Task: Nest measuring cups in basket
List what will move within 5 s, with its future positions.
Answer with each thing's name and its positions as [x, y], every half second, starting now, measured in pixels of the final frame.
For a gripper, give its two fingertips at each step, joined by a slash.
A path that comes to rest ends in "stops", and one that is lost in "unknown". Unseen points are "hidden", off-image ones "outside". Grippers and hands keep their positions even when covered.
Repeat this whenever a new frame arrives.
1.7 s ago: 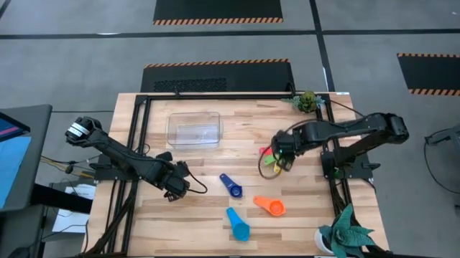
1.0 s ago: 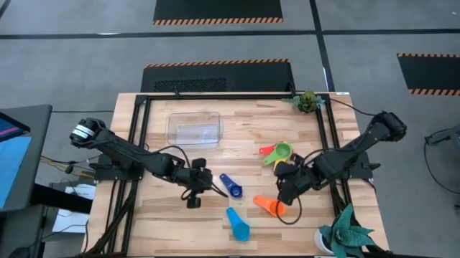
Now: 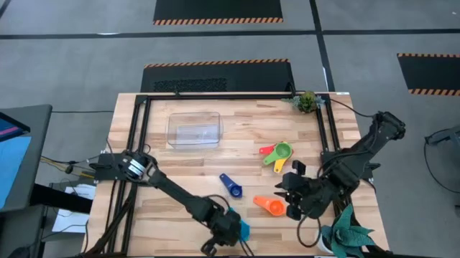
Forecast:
light blue measuring cup: [239, 225] [251, 195] [258, 177] [256, 176] [254, 175] [253, 174] [253, 174] [253, 173] [258, 163] [270, 150] [279, 148]
robot's left gripper: [227, 244]/[227, 244] [251, 204]/[251, 204] [222, 213]/[222, 213] [200, 200]/[200, 200] [181, 173]/[181, 173] [179, 164]/[179, 164] stops
robot's right gripper: [274, 195]/[275, 188] [281, 204]/[282, 197] [291, 194]/[293, 187] [278, 168]/[280, 161] [259, 172]/[259, 166] [258, 184]/[258, 179] [257, 187]/[259, 176] [260, 185]/[261, 175] [253, 178]/[253, 177] [280, 160]/[280, 160] [283, 157]/[283, 156]

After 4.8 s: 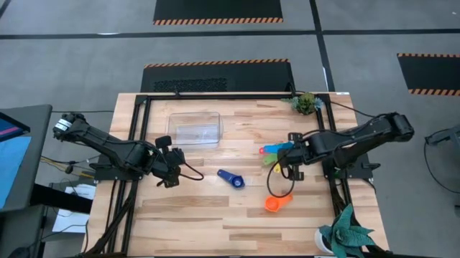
robot's right gripper: [286, 158]/[286, 158] [283, 156]/[283, 156] [283, 160]/[283, 155] [284, 167]/[284, 160] [285, 180]/[284, 176] [270, 165]/[270, 165] [272, 138]/[273, 137] [272, 135]/[272, 135] [262, 138]/[262, 138] [267, 139]/[267, 139] [269, 151]/[269, 151]

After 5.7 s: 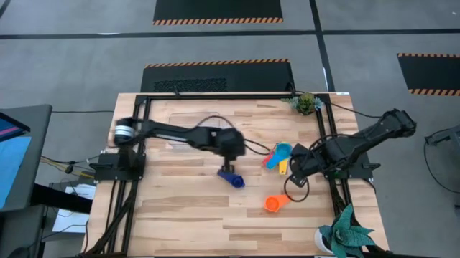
light blue measuring cup: [280, 155] [280, 155] [280, 155] [276, 155] [265, 157] [256, 157] stops
green measuring cup: [280, 155] [280, 155] [280, 155] [276, 155] [265, 157] [256, 157] stops
yellow measuring cup: [283, 158] [283, 158] [283, 158] [280, 159] [269, 159] [259, 158] [259, 158] [259, 158] stops
red measuring cup: [277, 154] [277, 154] [277, 154] [274, 155] [263, 156] [253, 158] stops
robot's left gripper: [238, 155]/[238, 155] [258, 151]/[258, 151] [255, 151]/[255, 151] [245, 147]/[245, 147] [226, 140]/[226, 140] [219, 162]/[219, 162] [236, 164]/[236, 164] [241, 165]/[241, 165] [241, 165]/[241, 165] [249, 164]/[249, 164] [234, 162]/[234, 162]
robot's right gripper: [299, 165]/[299, 165] [300, 170]/[300, 170] [301, 163]/[301, 163] [297, 152]/[297, 152] [276, 154]/[276, 154] [276, 154]/[276, 154] [276, 160]/[276, 160] [269, 158]/[269, 158] [268, 159]/[268, 159] [262, 160]/[262, 160] [267, 161]/[267, 161]

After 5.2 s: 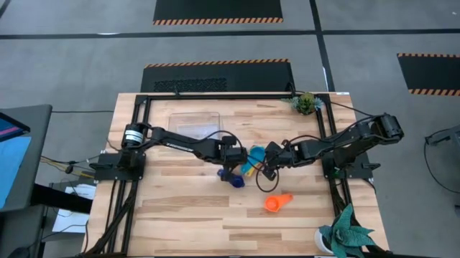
robot's left gripper: [235, 160]/[235, 160] [237, 150]/[237, 150] [238, 149]/[238, 149] [239, 151]/[239, 151] [238, 152]/[238, 152] [240, 155]/[240, 155] [244, 161]/[244, 161] [240, 158]/[240, 158] [241, 151]/[241, 151] [244, 155]/[244, 155] [241, 152]/[241, 152]
robot's right gripper: [267, 161]/[267, 161] [266, 161]/[266, 161] [263, 171]/[263, 171] [262, 171]/[262, 171] [255, 177]/[255, 177] [251, 172]/[251, 172] stops

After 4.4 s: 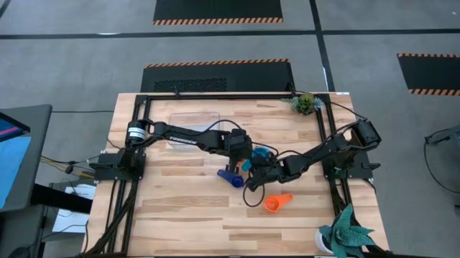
robot's left gripper: [243, 154]/[243, 154] [240, 152]/[240, 152] [243, 158]/[243, 158] [242, 155]/[242, 155] [242, 152]/[242, 152] [224, 151]/[224, 151] [193, 163]/[193, 163] [188, 160]/[188, 160] stops
robot's right gripper: [249, 169]/[249, 169] [249, 171]/[249, 171] [249, 168]/[249, 168] [248, 167]/[248, 167] [248, 171]/[248, 171] [261, 185]/[261, 185] [276, 202]/[276, 200] [276, 203]/[277, 197] [277, 194]/[278, 190] [277, 193]/[277, 189] [274, 191]/[275, 187]

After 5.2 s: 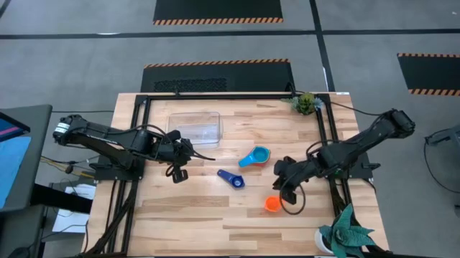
robot's right gripper: [273, 189]/[273, 186] [276, 177]/[274, 172] [301, 179]/[297, 174] [302, 181]/[298, 175] [322, 184]/[316, 178] [340, 191]/[334, 185] [336, 188]/[336, 187] [335, 187]/[332, 184] [334, 189]/[329, 183] [319, 197]/[311, 187] [285, 189]/[281, 180]

